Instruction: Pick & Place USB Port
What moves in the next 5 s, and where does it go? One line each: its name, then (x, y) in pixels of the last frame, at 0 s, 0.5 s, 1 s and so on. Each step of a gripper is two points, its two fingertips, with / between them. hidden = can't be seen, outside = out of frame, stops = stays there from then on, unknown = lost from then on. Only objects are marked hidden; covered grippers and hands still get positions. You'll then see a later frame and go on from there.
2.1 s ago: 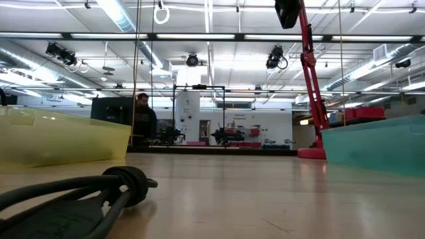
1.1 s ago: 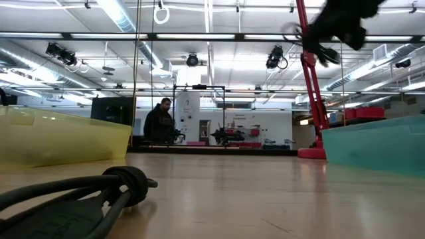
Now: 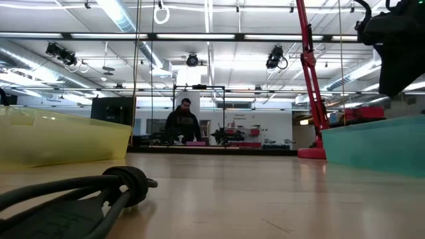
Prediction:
black strapped USB cable: (72, 205) (72, 205) (72, 205) (72, 205) (72, 205) (73, 205) (110, 190) (230, 106) hidden hidden hidden
robot's left gripper: outside outside (93, 78)/(89, 77) (123, 100)/(115, 100) (120, 146)/(104, 150) (143, 161)/(106, 174) (139, 179)/(136, 181) (157, 131)/(157, 131) outside outside outside
robot's right gripper: (381, 94)/(390, 97) (328, 59)/(335, 71) outside/(266, 13) outside/(262, 9) outside/(262, 9) outside/(262, 8) outside/(263, 9) outside/(264, 13) outside/(264, 13) outside outside

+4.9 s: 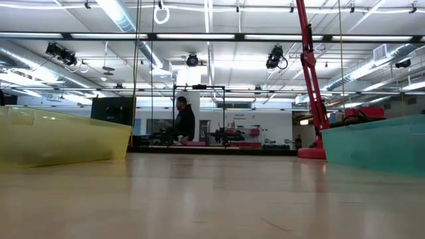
black strapped USB cable: hidden hidden (271, 1) (321, 35) (371, 62) (409, 80) hidden hidden hidden hidden hidden
robot's left gripper: outside outside outside outside (144, 2)/(143, 1) (120, 12)/(119, 11) (119, 14)/(118, 14) (98, 41)/(97, 41) (47, 10)/(45, 9) (69, 39)/(69, 39) (93, 77)/(94, 77)
robot's right gripper: outside outside outside (317, 27)/(317, 28) (375, 78)/(376, 79) (424, 90)/outside (402, 84)/(414, 91) (353, 68)/(359, 78) outside/(311, 8) (355, 36)/(355, 40) (381, 19)/(380, 20)

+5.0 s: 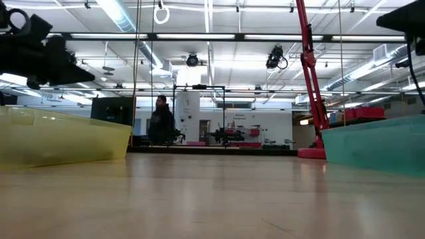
robot's left gripper: (93, 77)/(94, 77) (88, 83)/(89, 83) (86, 94)/(88, 94) (68, 131)/(70, 131) (67, 132)/(69, 131) (77, 117)/(78, 117) (82, 102)/(83, 100) (85, 114)/(87, 112) (85, 115)/(86, 113) (85, 114)/(86, 113) (102, 8)/(100, 6)
robot's right gripper: (381, 19)/(380, 20) (367, 51)/(367, 51) (367, 58)/(367, 59) outside outside outside (380, 31)/(379, 33) (327, 59)/(327, 60) (324, 67)/(324, 69) stops

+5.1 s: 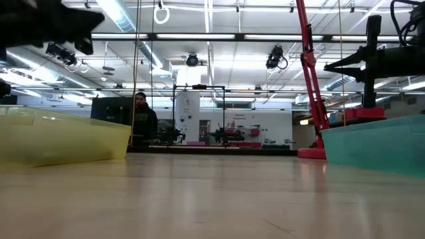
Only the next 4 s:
robot's left gripper: (103, 15)/(101, 13) (102, 31)/(100, 30) (113, 42)/(112, 41) (112, 42)/(110, 41) (105, 35)/(103, 35) (100, 31)/(98, 30) stops

